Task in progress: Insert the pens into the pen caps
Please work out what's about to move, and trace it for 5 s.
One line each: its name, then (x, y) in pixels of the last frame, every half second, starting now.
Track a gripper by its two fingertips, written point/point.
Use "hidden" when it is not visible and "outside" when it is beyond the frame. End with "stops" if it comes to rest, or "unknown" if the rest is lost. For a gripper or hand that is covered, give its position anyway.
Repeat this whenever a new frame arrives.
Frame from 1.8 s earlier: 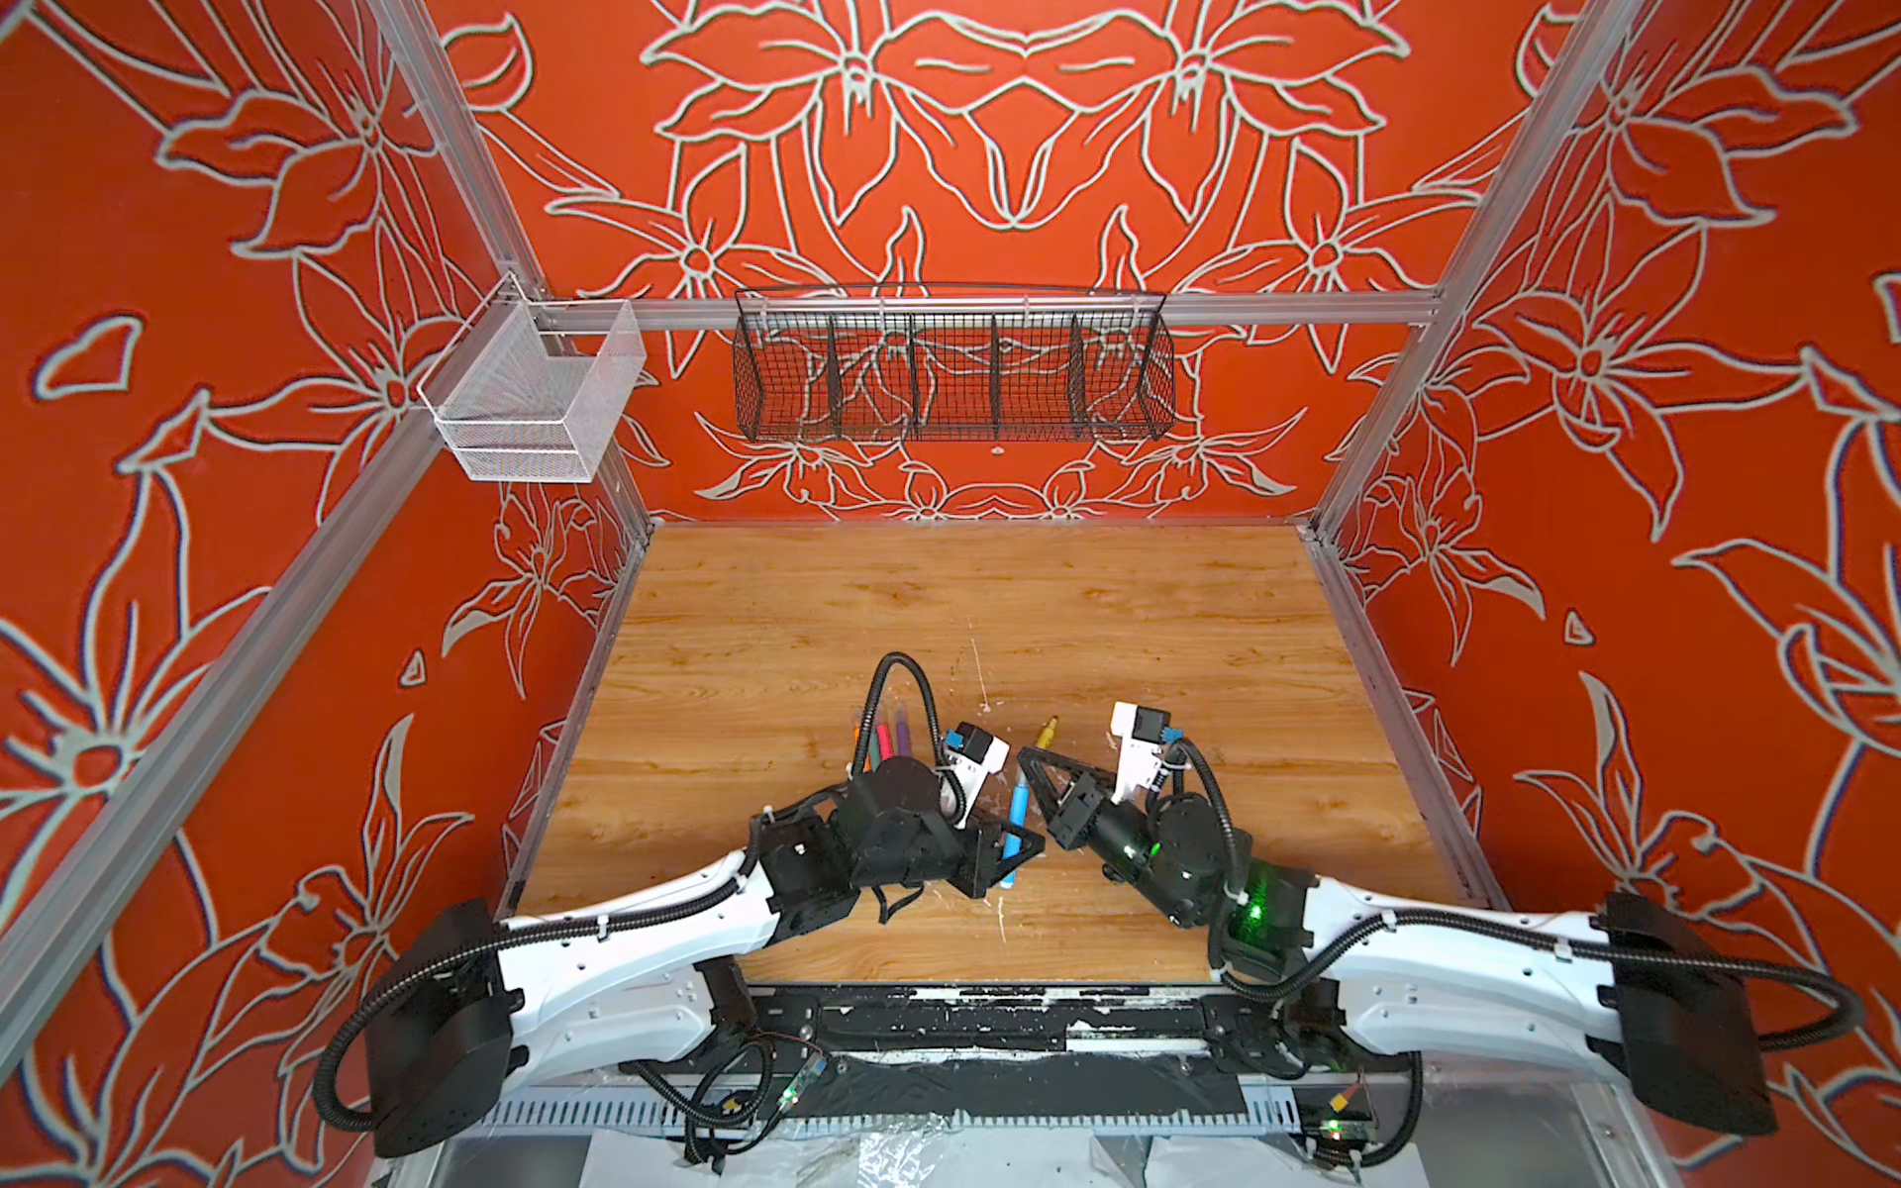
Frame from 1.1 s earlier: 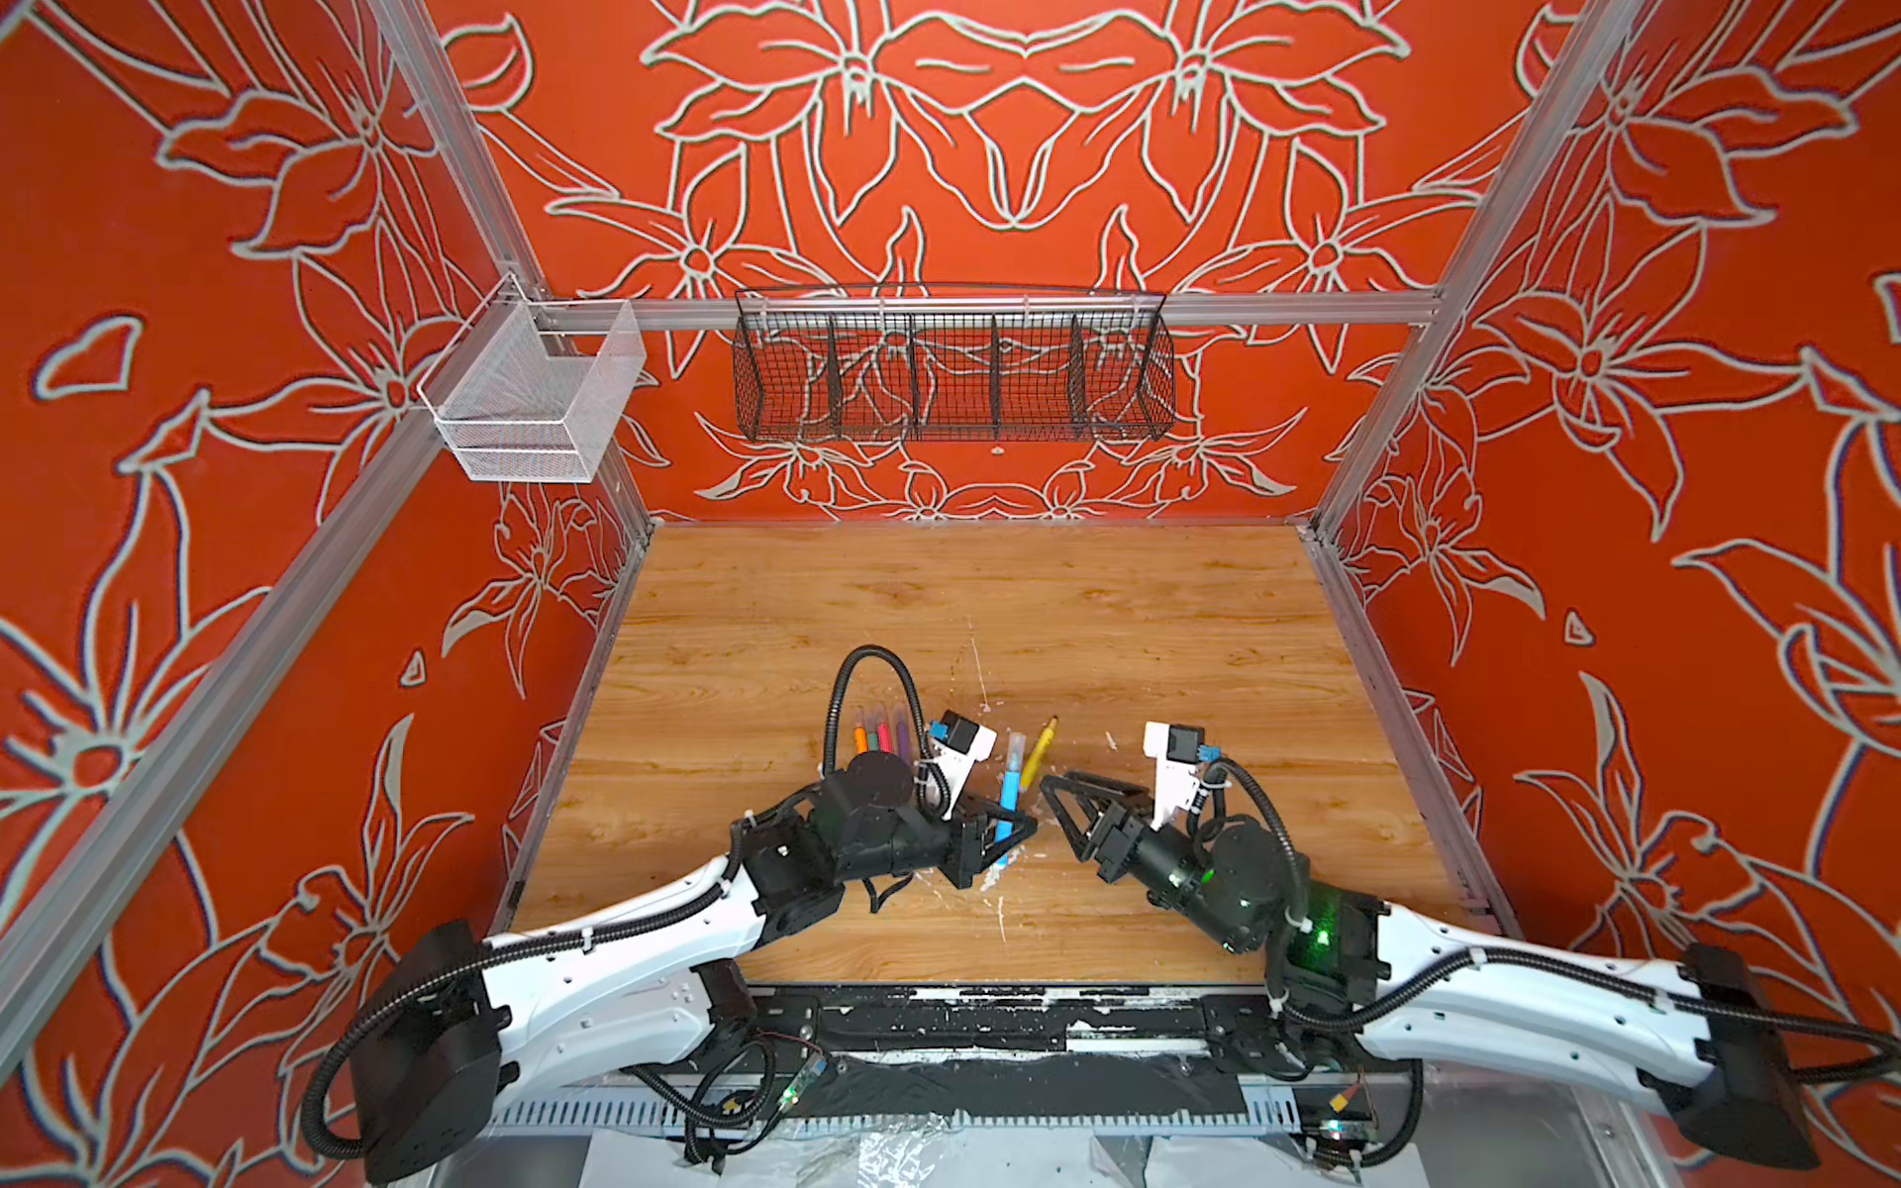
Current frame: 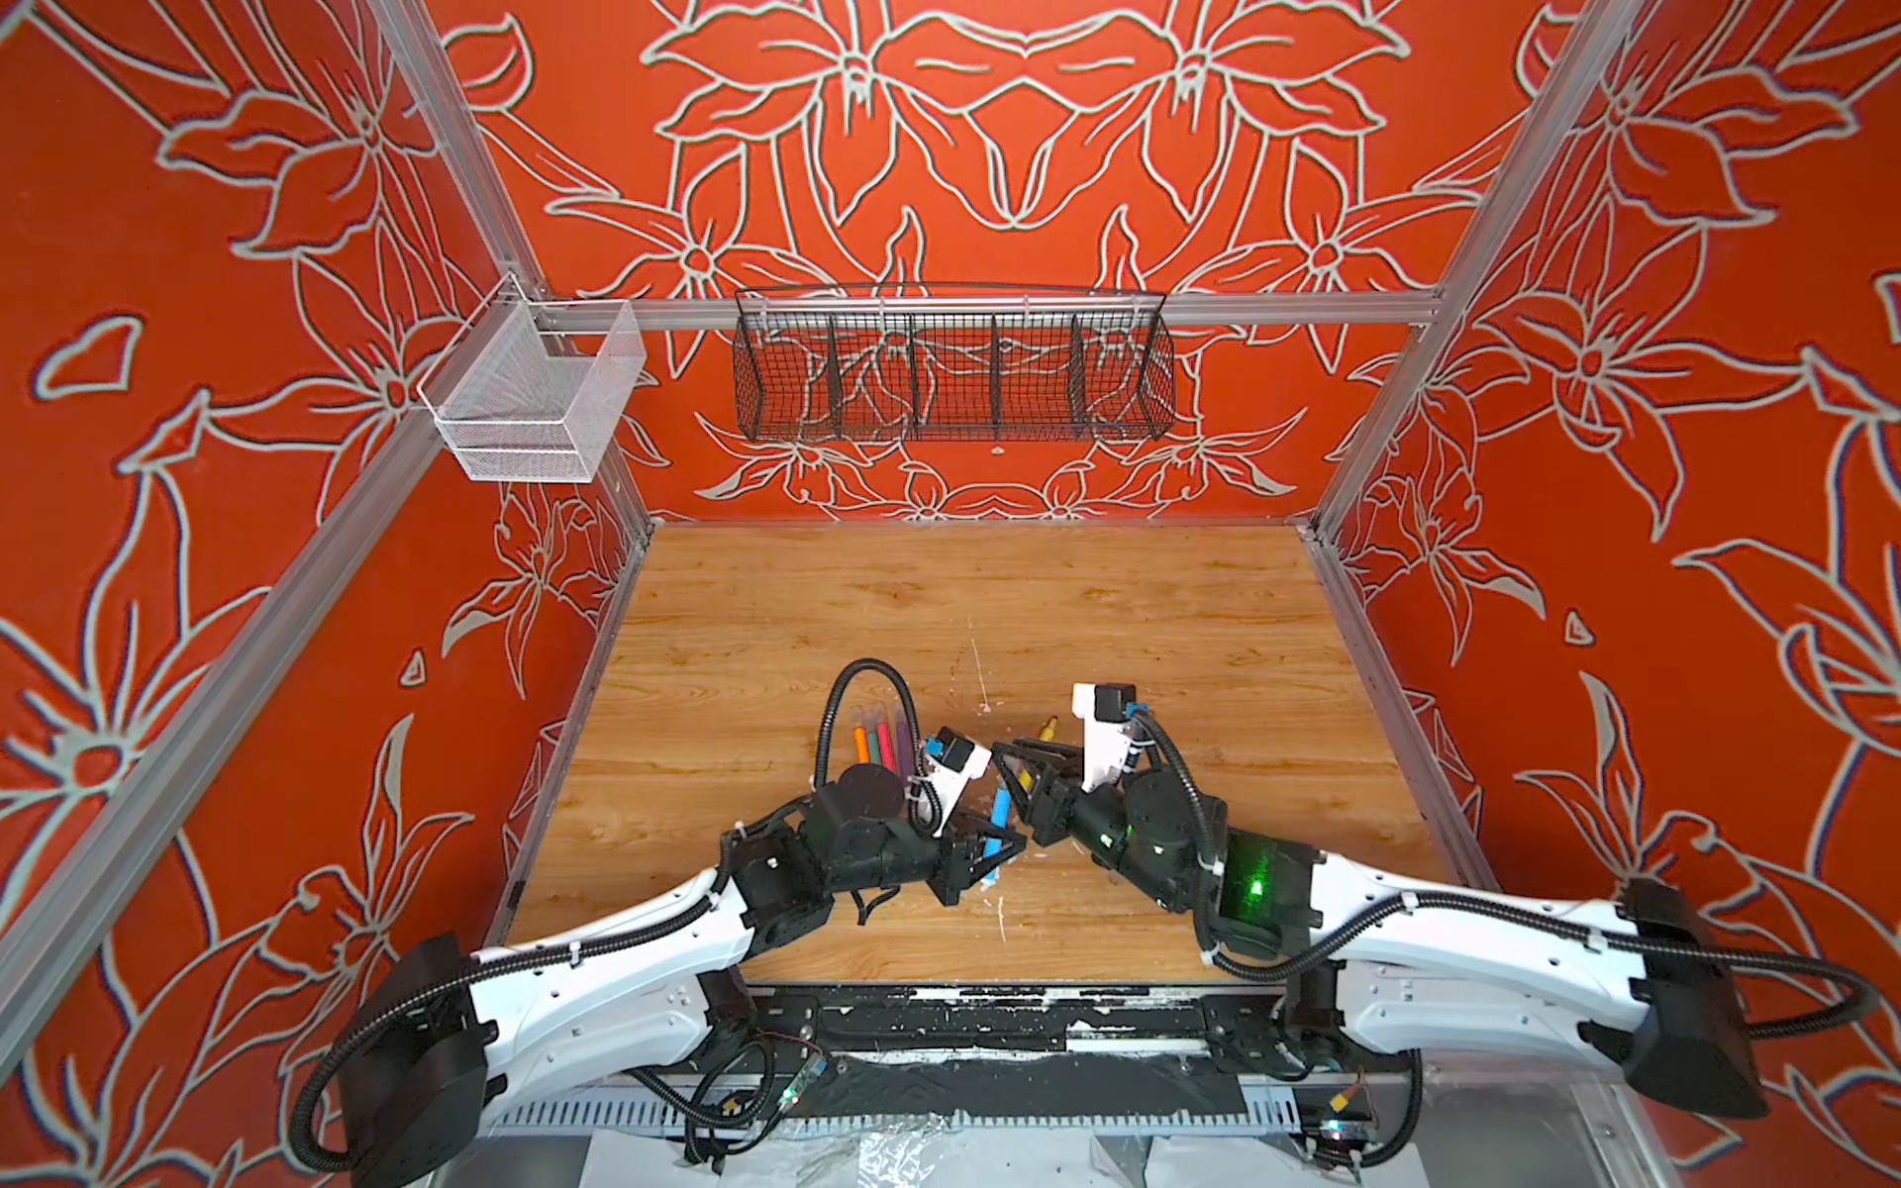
blue pen: (995, 835) (995, 835) (998, 820) (1003, 809) (995, 817) (987, 799) (959, 766) (956, 772) hidden hidden hidden
clear pen cap: (1010, 769) hidden hidden hidden hidden hidden (966, 714) (959, 725) hidden hidden hidden
left gripper: (1025, 841)/(1019, 852) (1025, 841)/(1019, 852) (1028, 823)/(1022, 832) (1033, 816)/(1026, 827) (1025, 829)/(1016, 838) (1014, 810)/(1005, 819) (981, 776)/(969, 785) (972, 785)/(956, 793) (974, 794)/(954, 796) (977, 791)/(954, 789) (974, 779)/(947, 774)
right gripper: (1007, 742)/(995, 754) (998, 737)/(989, 745) (1004, 722)/(998, 737) (1016, 715)/(1010, 732) (1019, 731)/(1010, 745) (1040, 749)/(1021, 761) (1140, 755)/(1113, 781) (1222, 746)/(1204, 787) (1206, 748)/(1191, 790) stops

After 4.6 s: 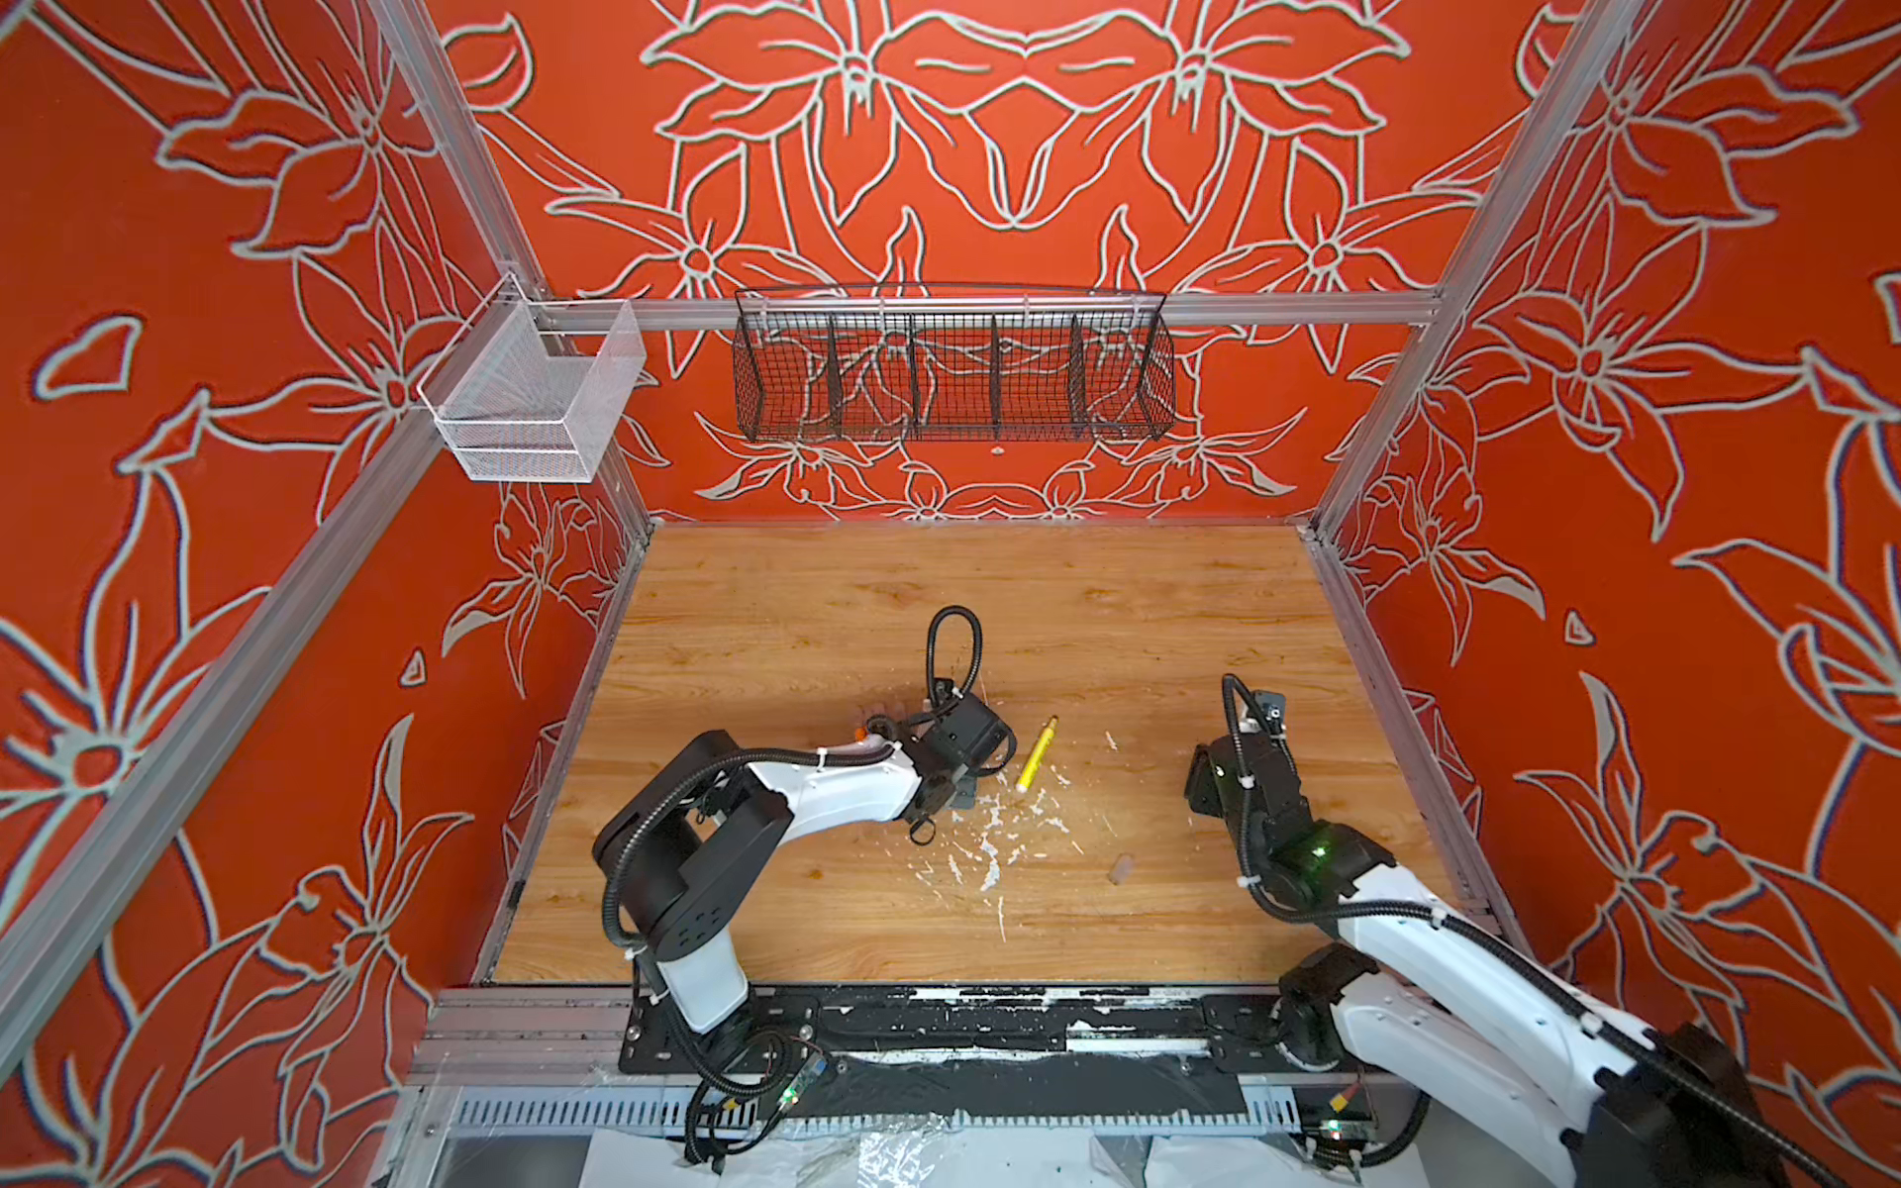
left gripper: (977, 790)/(954, 787) (973, 776)/(946, 771) (968, 763)/(937, 755) (971, 757)/(939, 748) (1047, 782)/(1015, 775) (1054, 784)/(1025, 775) (1050, 784)/(1032, 778) (1041, 775)/(1026, 774) (1031, 780)/(1018, 784) (1027, 800)/(1015, 806) (1027, 802)/(1015, 808)
right gripper: (1200, 748)/(1188, 790) (1199, 748)/(1187, 790) (1198, 748)/(1186, 790) (1197, 748)/(1185, 790) (1194, 748)/(1182, 790) (1194, 745)/(1182, 787) (1194, 745)/(1182, 787) (1157, 741)/(1151, 769) (1082, 741)/(1080, 755) (1028, 748)/(1022, 760) (1027, 745)/(1021, 757)

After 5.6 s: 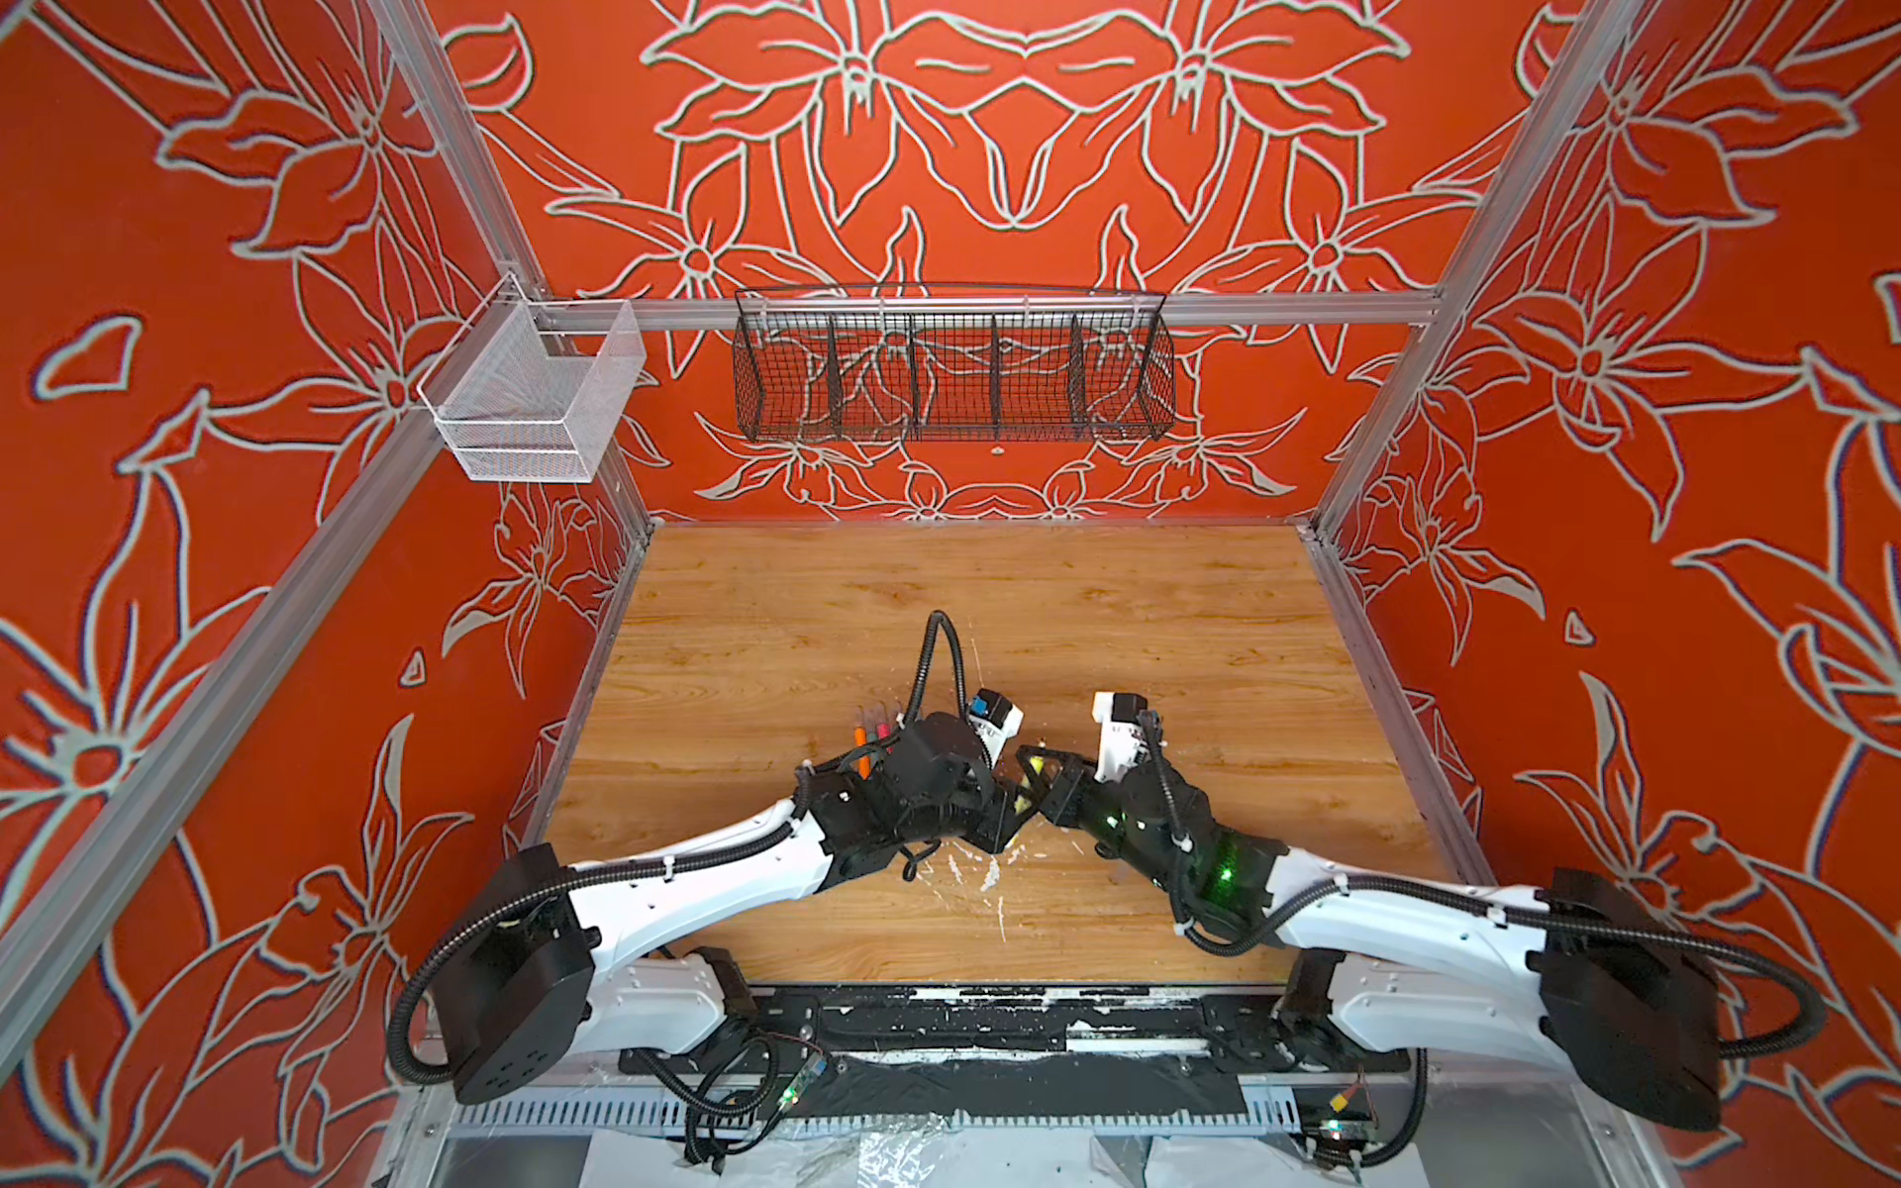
yellow pen: (1025, 781) (1028, 784) (1007, 793) (995, 802) (994, 802) (988, 802) (983, 802) (983, 802) (986, 805) (993, 812) (999, 815)
clear pen cap: (1120, 867) (1120, 867) (1120, 867) (1120, 867) hidden hidden hidden hidden hidden hidden (1060, 760)
right gripper: (1025, 745)/(1019, 757) (1034, 745)/(1028, 757) (1075, 775)/(1072, 787) (1128, 849)/(1129, 881) (1118, 859)/(1123, 890) (1092, 862)/(1102, 893) (1075, 864)/(1090, 887) (1075, 864)/(1084, 879) (1083, 856)/(1090, 871) (1086, 811)/(1087, 825) (1060, 755)/(1056, 767)

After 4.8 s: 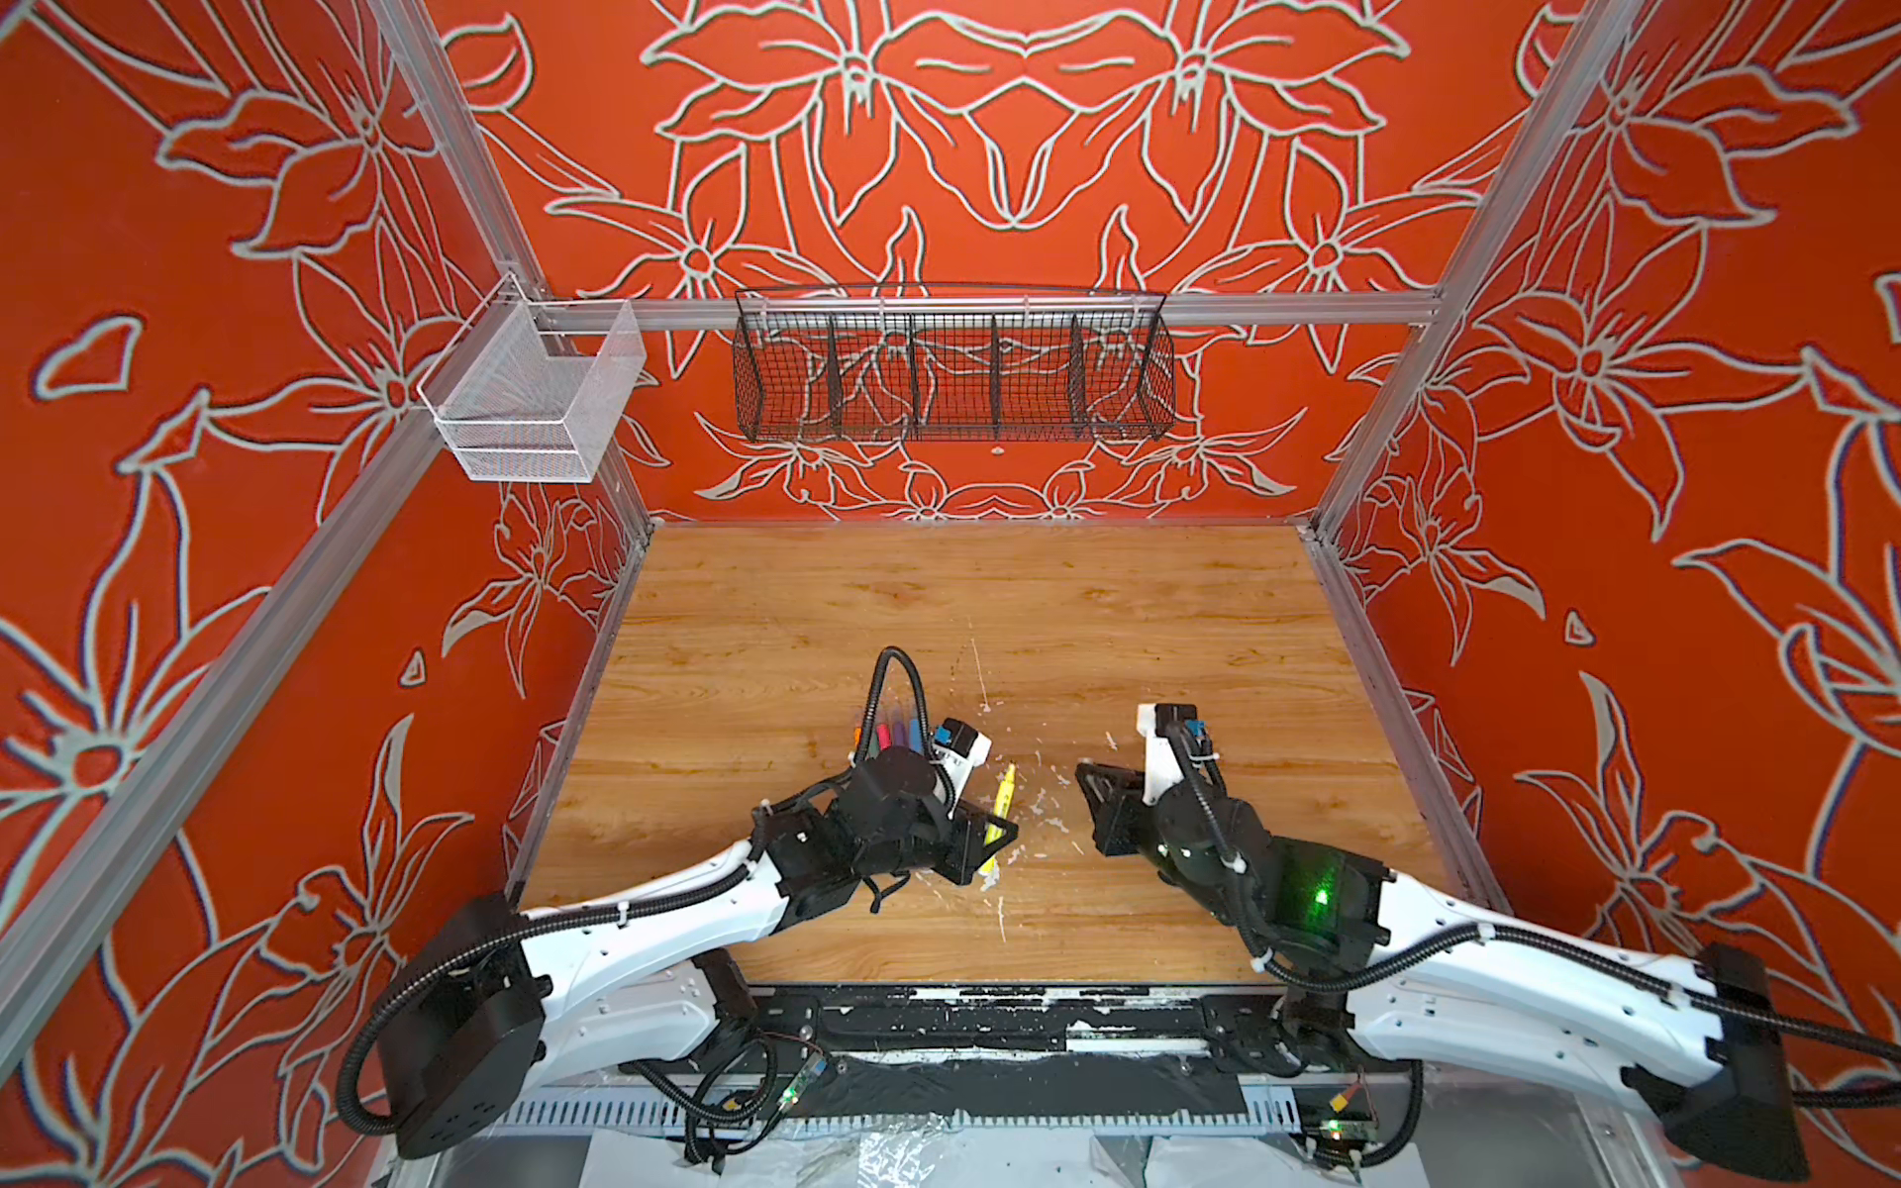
clear pen cap: (1081, 769) (1028, 745) (1022, 737) (1018, 737) (1016, 737) (1016, 734) (1010, 745) (1005, 733) (1001, 740) stops
right gripper: (1081, 763)/(1078, 775) (1028, 742)/(1022, 754) (1022, 734)/(1016, 742) (1018, 731)/(1012, 742) (1016, 731)/(1010, 742) (1016, 728)/(1010, 740) (1010, 740)/(1001, 748) (1010, 769)/(1001, 778) (1046, 766)/(1031, 775) (1022, 742)/(1004, 751) (1001, 716)/(989, 722)

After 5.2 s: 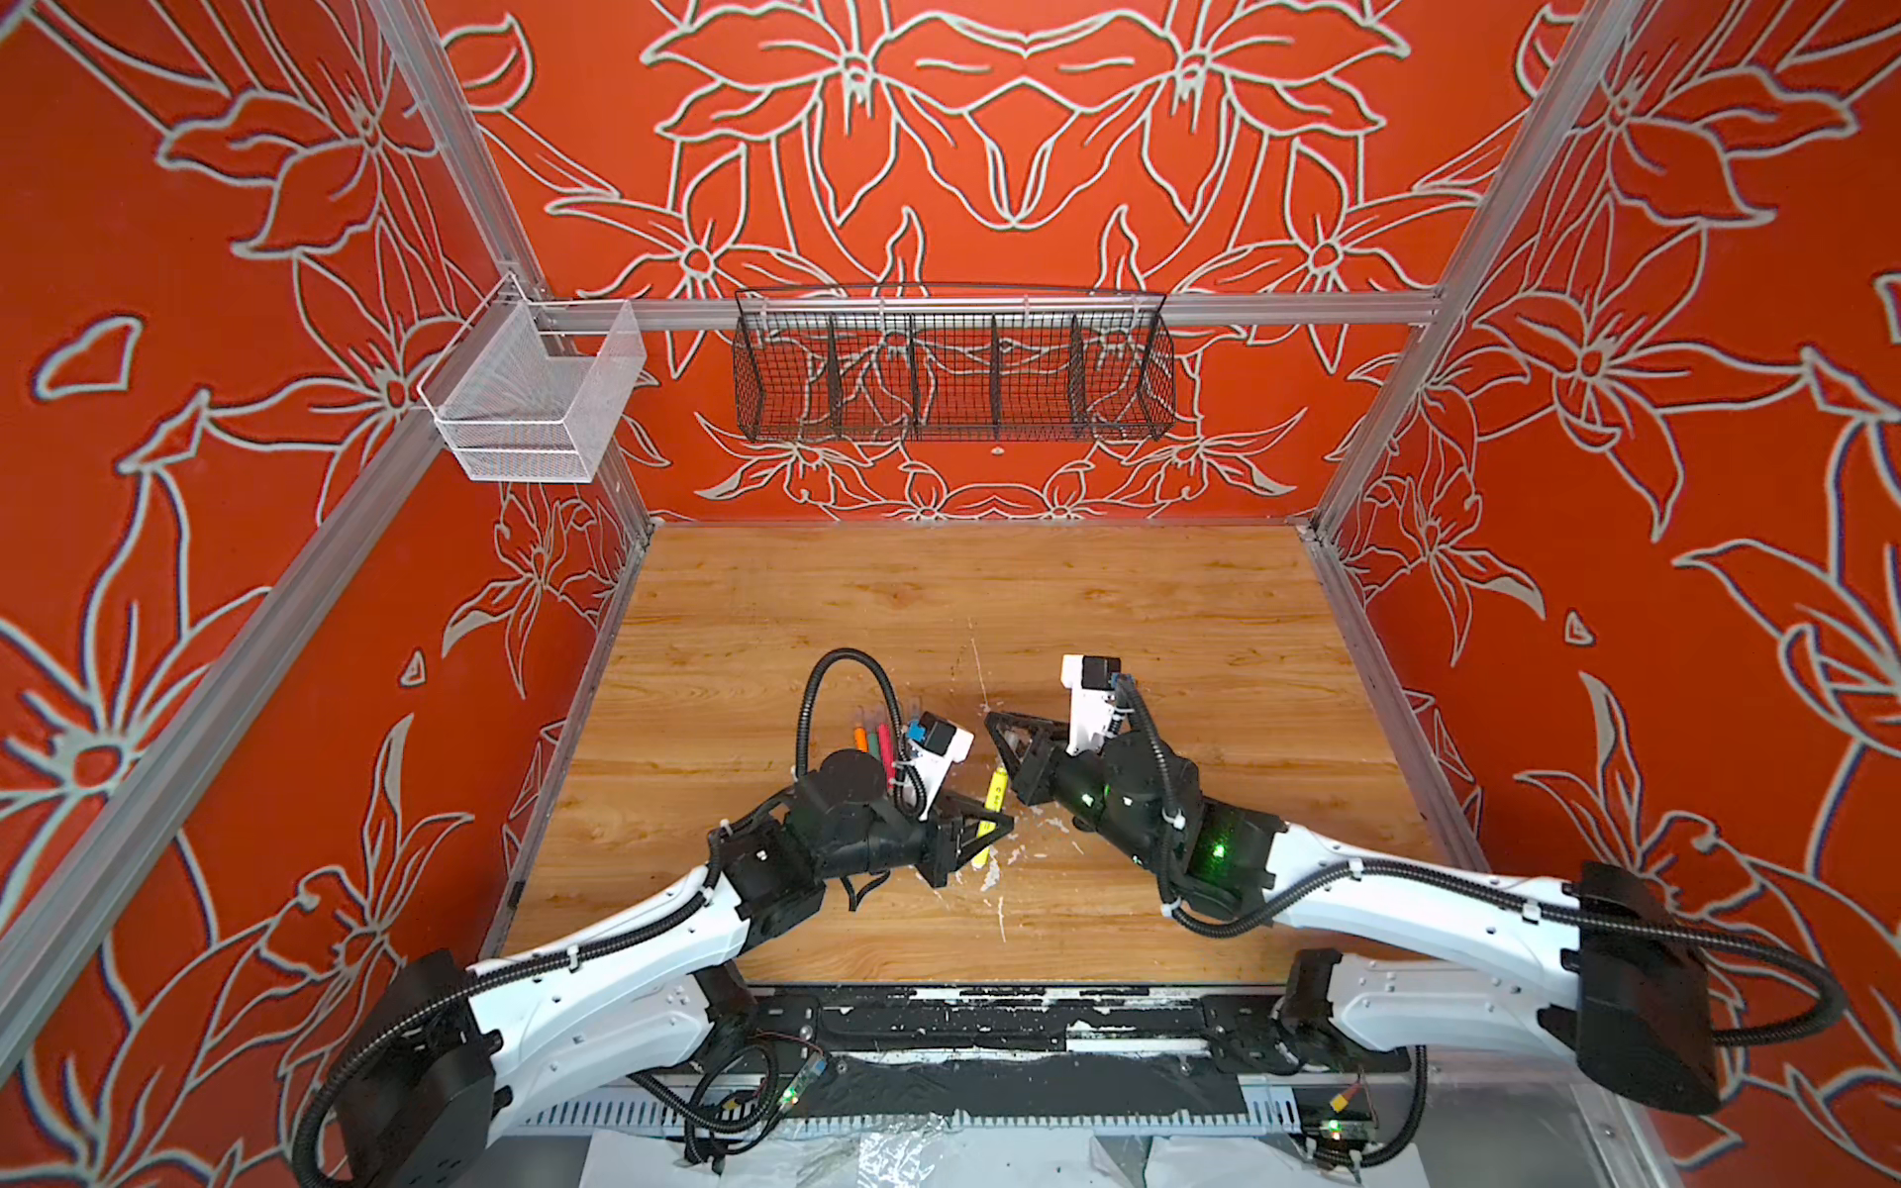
yellow pen: (989, 817) (998, 813) (1004, 812) (1002, 815) (995, 817) (979, 819) (972, 823) (974, 823) (962, 810) (925, 744) (947, 762)
clear pen cap: (1004, 748) (1012, 747) (1019, 745) hidden hidden hidden hidden hidden hidden (894, 674) (936, 707)
left gripper: (1013, 820)/(1007, 829) (1023, 818)/(1017, 829) (1030, 817)/(1024, 829) (1027, 817)/(1023, 831) (1019, 817)/(1016, 832) (1003, 817)/(1000, 832) (999, 817)/(996, 831) (1005, 817)/(1001, 829) (991, 802)/(987, 814) (944, 730)/(944, 742) (961, 753)/(960, 766)
right gripper: (998, 713)/(986, 719) (1007, 713)/(996, 720) (1012, 713)/(1003, 722) (1007, 713)/(1000, 724) (999, 713)/(992, 725) (987, 717)/(978, 729) (985, 724)/(976, 736) (990, 722)/(981, 734) (970, 712)/(961, 723) (920, 785)/(904, 811) (958, 752)/(933, 782)

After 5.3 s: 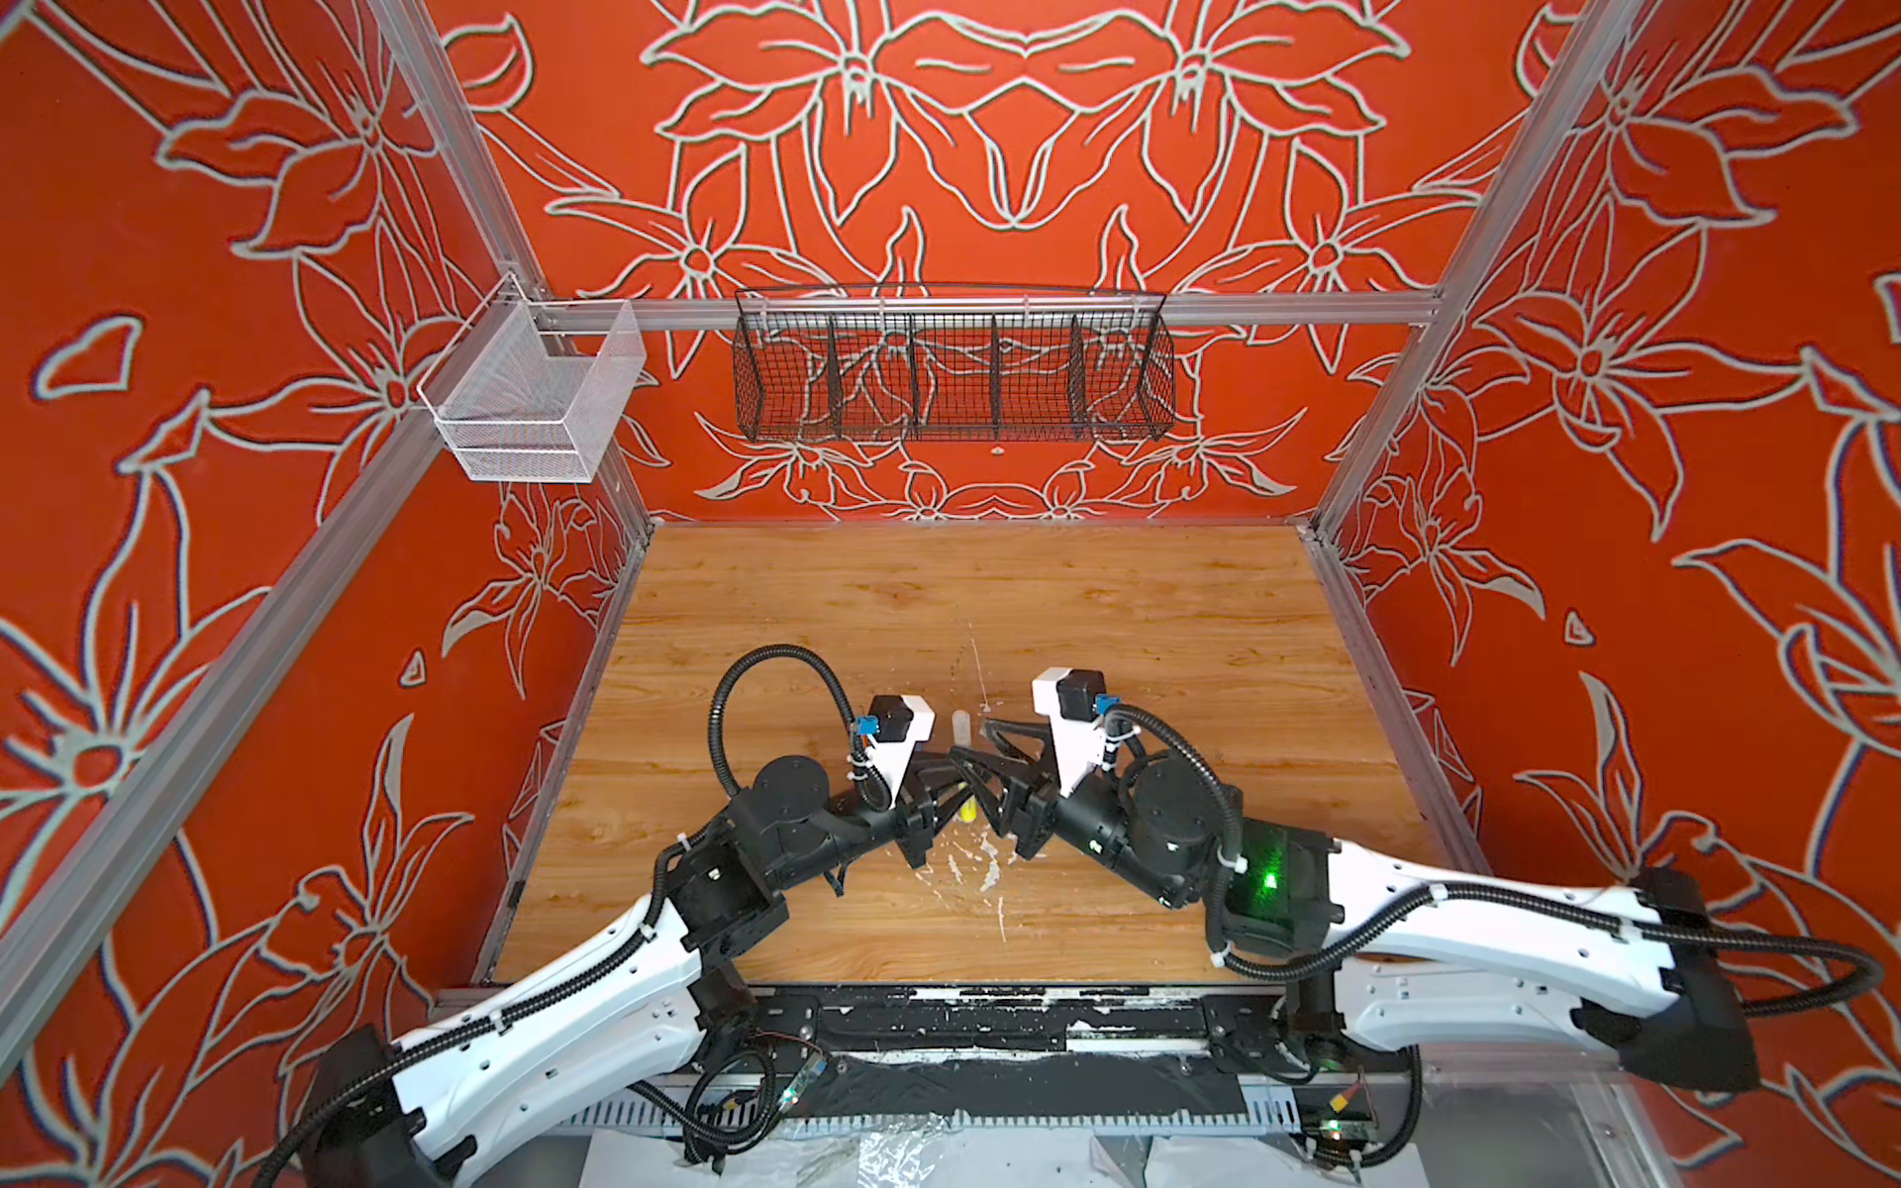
yellow pen: (965, 781) (962, 781) (959, 781) (964, 781) (959, 770) (950, 764) (920, 724) (923, 746) (946, 781) hidden hidden
clear pen cap: (962, 728) (956, 731) hidden hidden hidden hidden (909, 662) (922, 699) hidden hidden hidden
left gripper: (977, 775)/(974, 790) (977, 775)/(974, 790) (974, 775)/(971, 790) (982, 773)/(979, 785) (978, 763)/(975, 775) (974, 751)/(970, 763) (941, 704)/(936, 719) (941, 738)/(929, 746) (966, 783)/(947, 784) (983, 785)/(958, 783) (980, 763)/(950, 757)
right gripper: (986, 722)/(956, 751) (977, 701)/(945, 719) (950, 692)/(939, 701) (961, 688)/(952, 697) (965, 686)/(956, 696) (962, 697)/(949, 711) (962, 754)/(927, 773) (1056, 673)/(1043, 725) (1134, 660)/(1133, 712) (1149, 691)/(1261, 685) (1170, 689)/(1277, 680)

